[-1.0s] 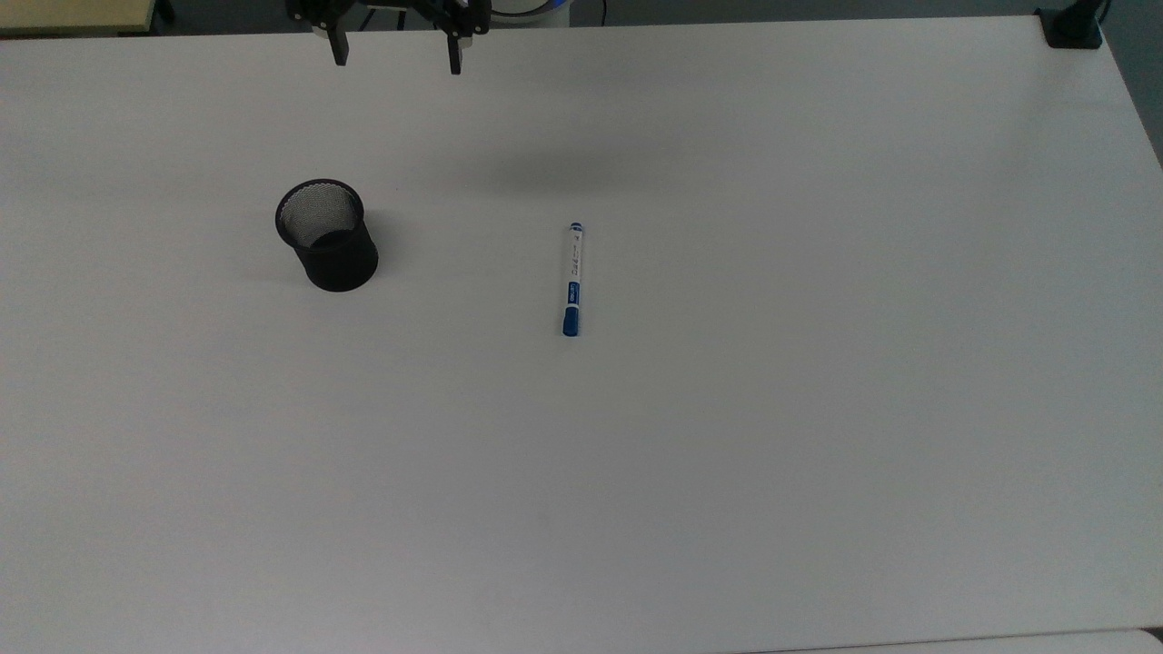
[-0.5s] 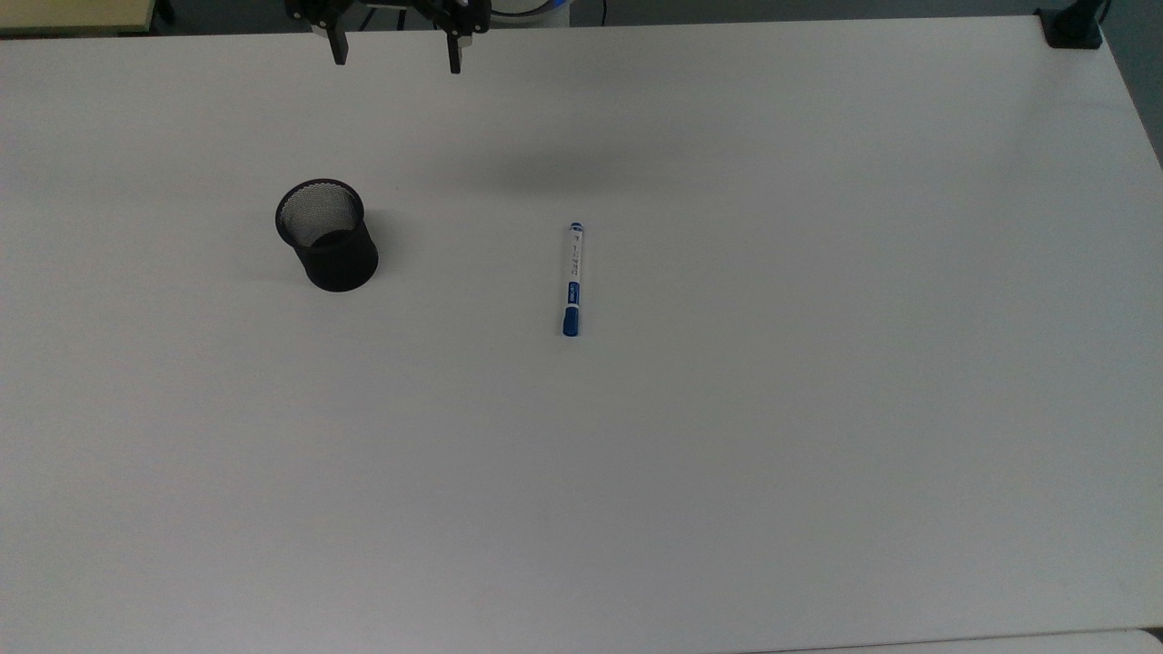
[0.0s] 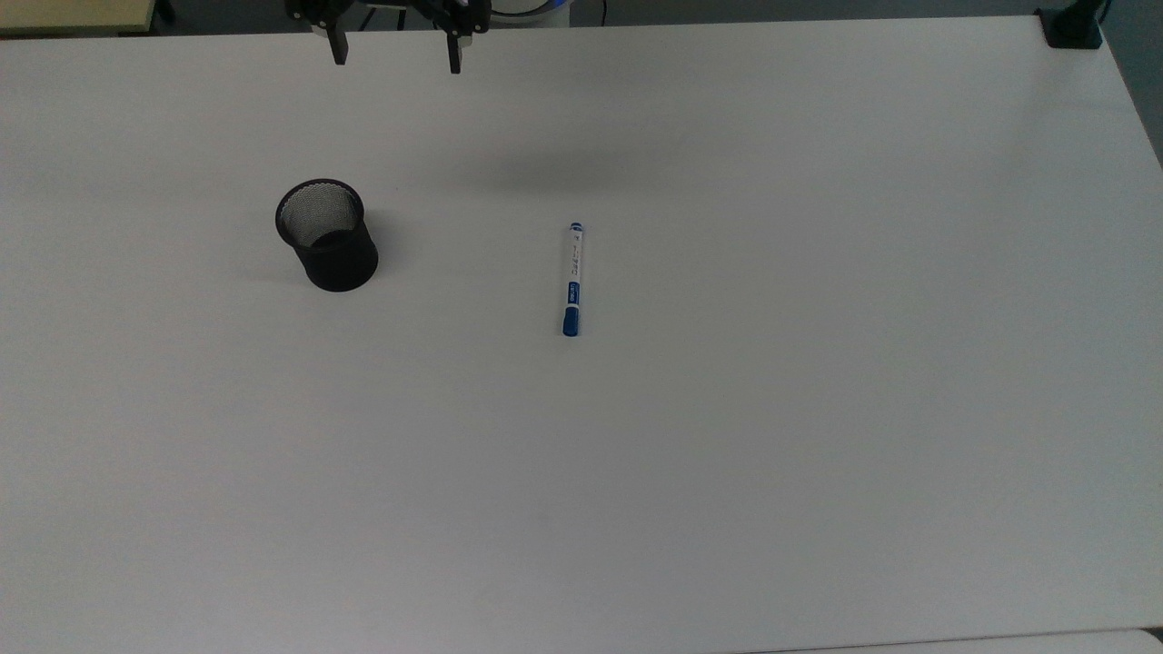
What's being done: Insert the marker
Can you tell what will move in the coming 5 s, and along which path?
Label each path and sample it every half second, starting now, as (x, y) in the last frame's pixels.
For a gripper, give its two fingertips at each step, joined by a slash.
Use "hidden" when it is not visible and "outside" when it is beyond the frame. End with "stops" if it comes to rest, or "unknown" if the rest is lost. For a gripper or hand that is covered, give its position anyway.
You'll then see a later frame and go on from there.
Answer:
blue and white marker: (572, 280) (572, 280) (572, 280) (572, 280) (572, 280) (572, 280) (570, 279) (533, 264) (391, 195) (277, 147) (273, 160)
gripper: (346, 58)/(452, 66) (349, 74)/(454, 66) (396, 141)/(493, 131) (499, 241)/(585, 241) (511, 294)/(588, 303) (536, 311)/(598, 321) (561, 332)/(586, 337) (524, 327)/(540, 331) (346, 229)/(364, 235) (248, 191)/(267, 194) (246, 201)/(266, 202)

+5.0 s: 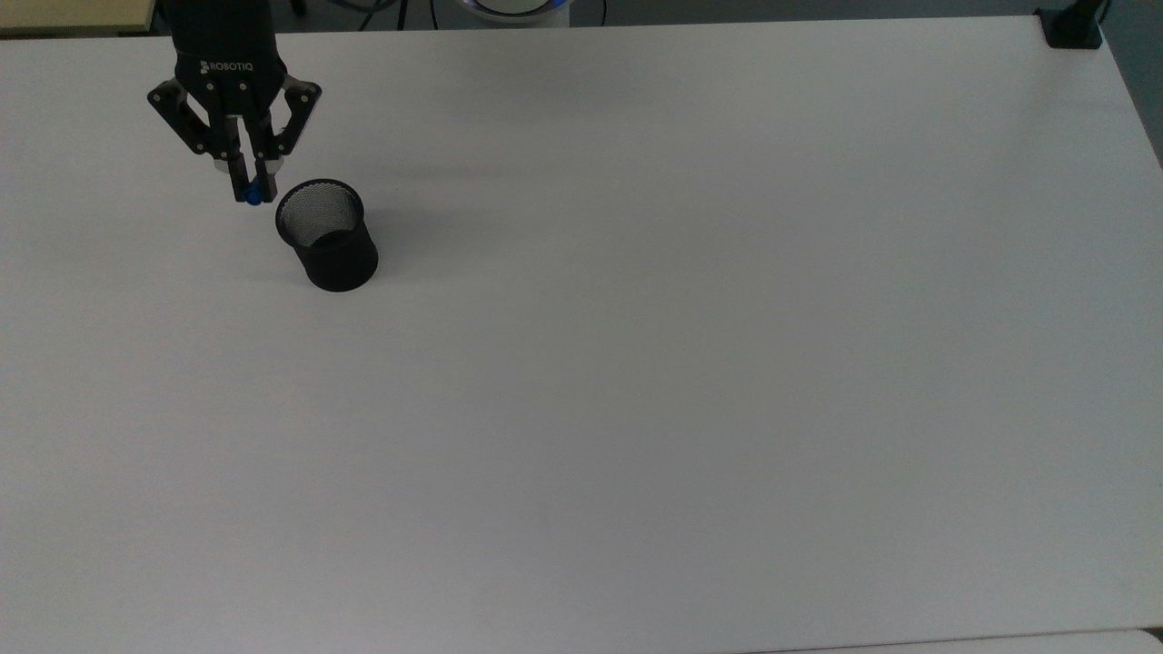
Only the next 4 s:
blue and white marker: (273, 160) (302, 209) (313, 225) (314, 227) (327, 228) stops
gripper: (246, 201)/(266, 201) (280, 249)/(299, 249) (293, 267)/(311, 268) (294, 268)/(312, 268) (278, 262)/(314, 264) (239, 231)/(330, 235) (221, 124)/(321, 114) (260, 42)/(364, 39) (322, 50)/(428, 60)

